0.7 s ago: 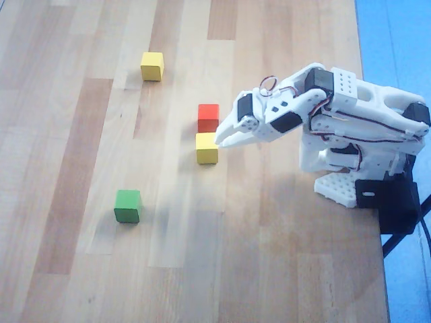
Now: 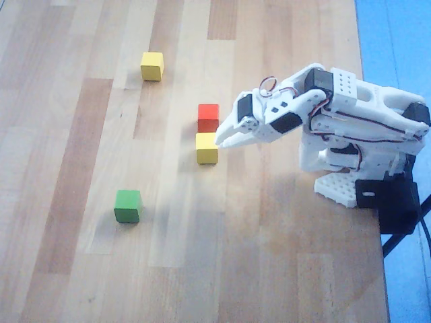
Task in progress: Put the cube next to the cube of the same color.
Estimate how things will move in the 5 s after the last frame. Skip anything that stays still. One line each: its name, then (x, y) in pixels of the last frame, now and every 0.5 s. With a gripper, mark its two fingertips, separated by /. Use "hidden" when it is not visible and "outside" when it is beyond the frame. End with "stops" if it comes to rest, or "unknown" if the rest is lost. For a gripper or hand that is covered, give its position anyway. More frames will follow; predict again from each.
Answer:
yellow cube: (207, 148) (207, 148) (207, 148) (207, 148) (207, 148) (207, 148) (207, 148) (206, 127) (188, 95) (147, 56) (157, 77)
white robot gripper: (215, 143)/(220, 147) (215, 143)/(220, 147) (214, 141)/(219, 144) (209, 137)/(218, 138) (204, 133)/(218, 133) (194, 141)/(223, 140) (185, 149)/(228, 147) (187, 128)/(222, 128) (172, 96)/(201, 98) (132, 57)/(161, 60) (142, 79)/(171, 77)

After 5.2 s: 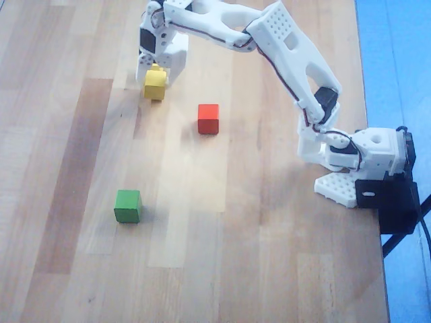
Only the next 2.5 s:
yellow cube: (155, 85) (145, 81) stops
white robot gripper: (140, 86)/(168, 85) (128, 83)/(159, 81) (124, 85)/(166, 86) (138, 47)/(157, 51) (171, 82)/(178, 87) (198, 134)/(203, 139)

